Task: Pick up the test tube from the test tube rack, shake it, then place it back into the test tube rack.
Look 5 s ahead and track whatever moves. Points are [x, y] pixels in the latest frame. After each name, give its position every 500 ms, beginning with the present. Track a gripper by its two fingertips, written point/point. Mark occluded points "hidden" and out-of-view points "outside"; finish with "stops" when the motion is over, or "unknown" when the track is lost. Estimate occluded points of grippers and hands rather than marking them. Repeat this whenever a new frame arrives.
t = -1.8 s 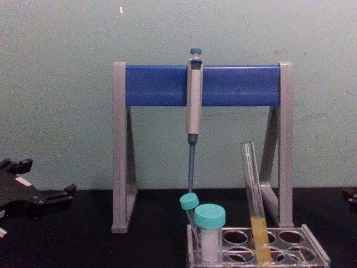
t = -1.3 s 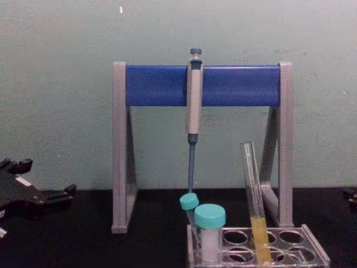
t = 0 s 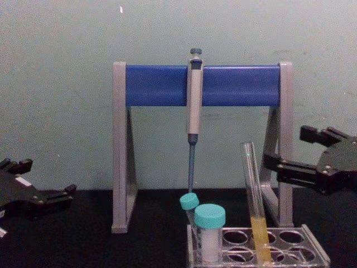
glass test tube with yellow liquid: [256, 208] [256, 208] [256, 208] [256, 208] [256, 208] [256, 208] [258, 208] [260, 207] [260, 203] [264, 175] [271, 138]
robot's right gripper: [270, 157]/[305, 130] [246, 161]/[279, 140] [235, 174]/[267, 156] [235, 183]/[267, 166] [234, 183]/[266, 166] [237, 181]/[262, 168] [245, 177]/[256, 172] [247, 176]/[255, 172] [247, 176]/[255, 172] [253, 144]/[260, 141] [269, 91]/[278, 89]

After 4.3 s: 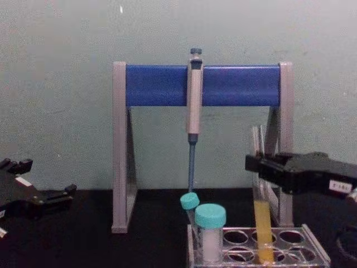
glass test tube with yellow liquid: [261, 197] [269, 142] [272, 130] [262, 131] [269, 148] [308, 147] [291, 130] [279, 130] [275, 131] [276, 122] [277, 112]
robot's right gripper: [250, 161]/[257, 157] [263, 108]/[271, 105] [269, 90]/[278, 88] [257, 94]/[265, 91] [253, 106]/[260, 102] [301, 114]/[309, 109] [282, 96]/[291, 92] [251, 85]/[259, 83] [279, 98]/[285, 95] [309, 105]/[317, 100] [294, 77]/[303, 74]

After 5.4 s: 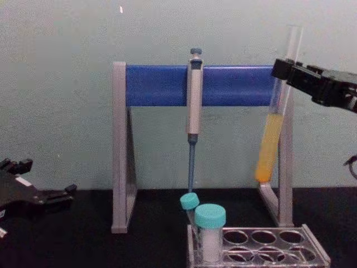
glass test tube with yellow liquid: [278, 104] [293, 121] [305, 122] [288, 115] [272, 128] [274, 143] [276, 157] [270, 170] [265, 184] [260, 194] [258, 199]
robot's right gripper: [276, 66]/[284, 66] [290, 83]/[295, 82] [301, 87]/[309, 83] [280, 70]/[289, 69] [273, 92]/[279, 91] [280, 110]/[286, 107] [269, 121]/[276, 118] [263, 132]/[270, 129] [256, 151]/[263, 147] [251, 161]/[257, 157] [248, 168]/[254, 164]

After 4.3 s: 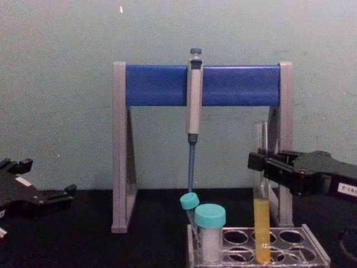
glass test tube with yellow liquid: [261, 193] [259, 197] [256, 202] [256, 205] [257, 207] stops
robot's right gripper: [252, 158]/[259, 154] [249, 166]/[255, 161] [247, 171]/[253, 166] [245, 175]/[251, 171] [246, 178]/[252, 174] [247, 179]/[253, 175] [245, 180]/[254, 175] [237, 184]/[258, 171] [235, 186]/[262, 169] [251, 142]/[280, 127] [307, 151]/[348, 140]

